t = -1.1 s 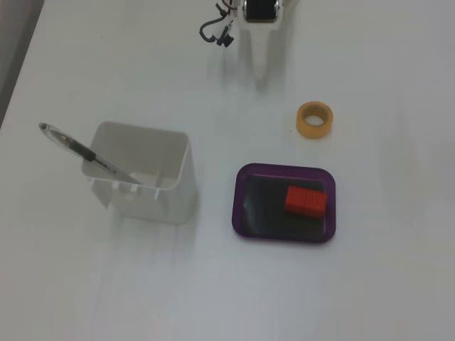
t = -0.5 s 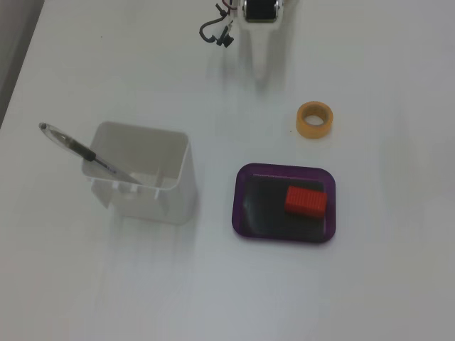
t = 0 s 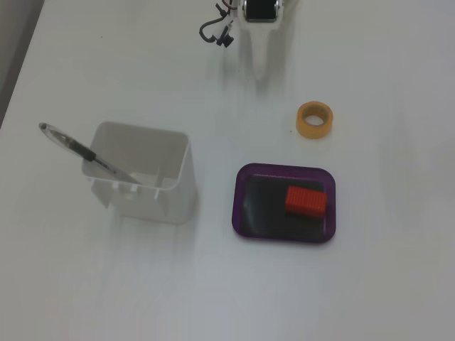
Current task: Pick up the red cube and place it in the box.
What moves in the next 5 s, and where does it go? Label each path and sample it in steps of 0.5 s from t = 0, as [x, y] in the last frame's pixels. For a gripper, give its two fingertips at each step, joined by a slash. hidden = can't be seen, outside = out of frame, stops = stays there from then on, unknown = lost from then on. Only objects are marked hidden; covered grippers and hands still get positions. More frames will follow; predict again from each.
red ribbed cube: [306, 202] [306, 202] [292, 186] [270, 160] [247, 133] [242, 128] stops
gripper: [258, 80]/[258, 80] [258, 80]/[258, 80] [258, 80]/[258, 80] [258, 80]/[258, 80] [258, 80]/[258, 80] [258, 80]/[258, 80] [258, 80]/[258, 80] [258, 80]/[258, 80] [258, 83]/[258, 83] [277, 84]/[278, 85] [256, 71]/[259, 77]

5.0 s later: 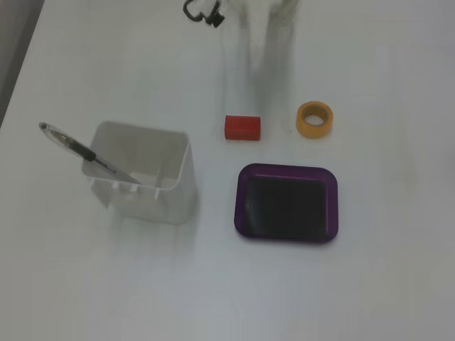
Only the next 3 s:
red ribbed cube: [242, 128] [242, 128] [242, 126] [266, 119] [282, 144] [264, 188] [264, 195]
gripper: [256, 71]/[259, 77] [254, 108]/[258, 135] [238, 118]/[237, 142] [242, 114]/[242, 120] [290, 142]/[291, 147] [259, 194]/[259, 200] [256, 185]/[256, 196]

